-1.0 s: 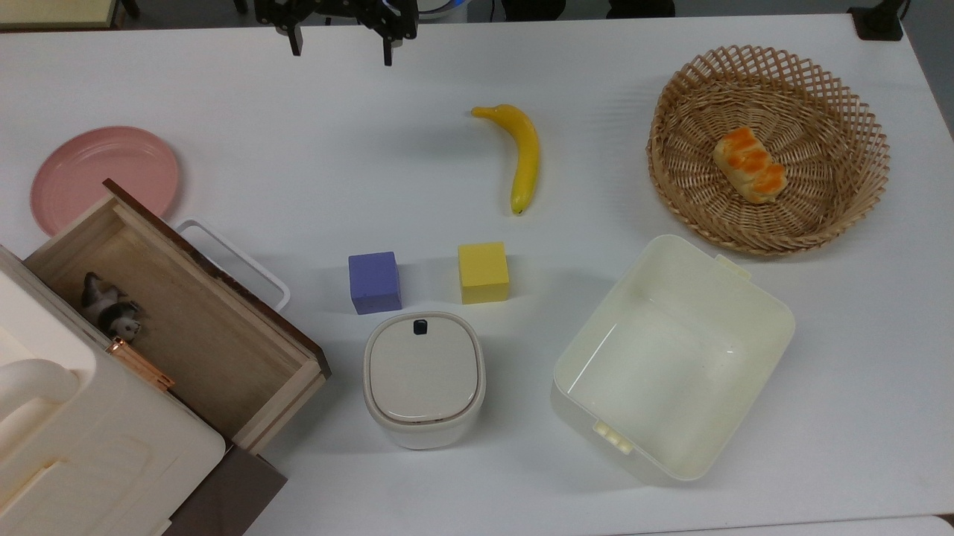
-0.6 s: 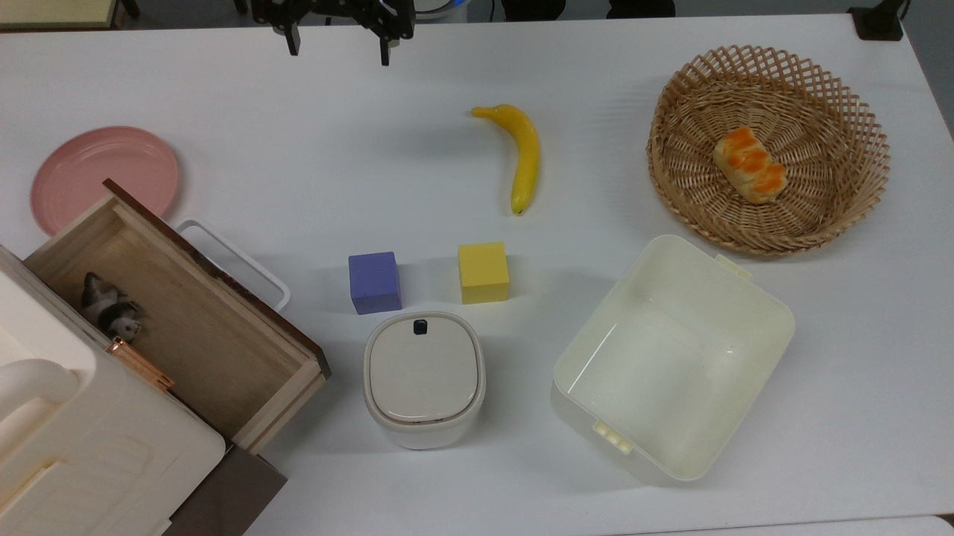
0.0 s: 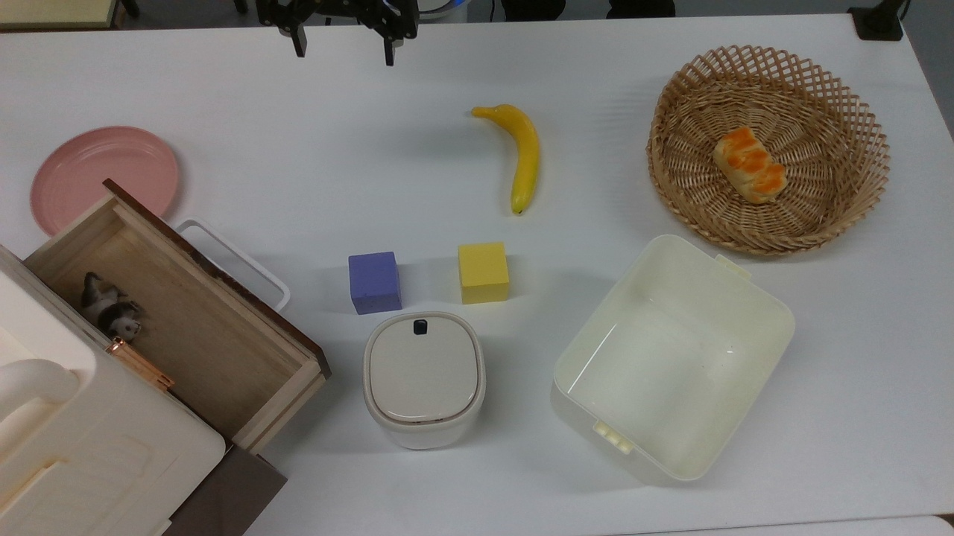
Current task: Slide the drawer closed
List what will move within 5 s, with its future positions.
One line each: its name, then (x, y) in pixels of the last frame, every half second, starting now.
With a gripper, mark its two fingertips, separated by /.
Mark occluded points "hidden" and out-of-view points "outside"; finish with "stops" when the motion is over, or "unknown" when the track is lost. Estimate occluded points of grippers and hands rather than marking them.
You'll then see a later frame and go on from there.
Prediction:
wooden drawer with white handle: (173, 316) (173, 316) (173, 316) (173, 316) (173, 316) (173, 316) (169, 318) (128, 349) (83, 386) stops
gripper: (305, 52)/(386, 60) (325, 61)/(370, 65) (345, 65)/(354, 66) (349, 67)/(350, 67) (307, 103)/(308, 103) (260, 182)/(261, 183) (221, 239)/(222, 239) (178, 271)/(179, 271) (121, 306)/(122, 307) (118, 307)/(118, 307) (195, 265)/(195, 266)

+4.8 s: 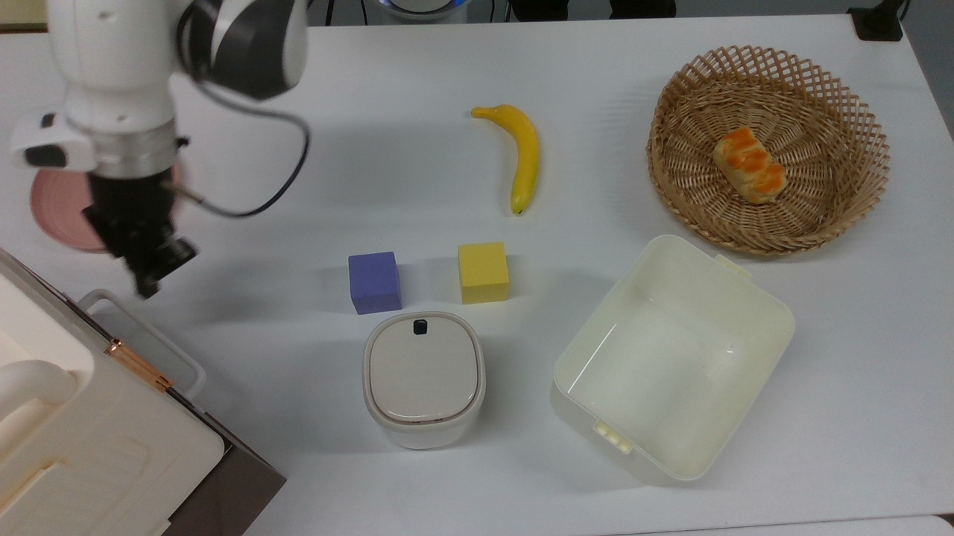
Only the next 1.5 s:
gripper: (145, 294)/(145, 294) (271, 197)/(272, 197) (361, 114)/(366, 115) (376, 81)/(394, 83)

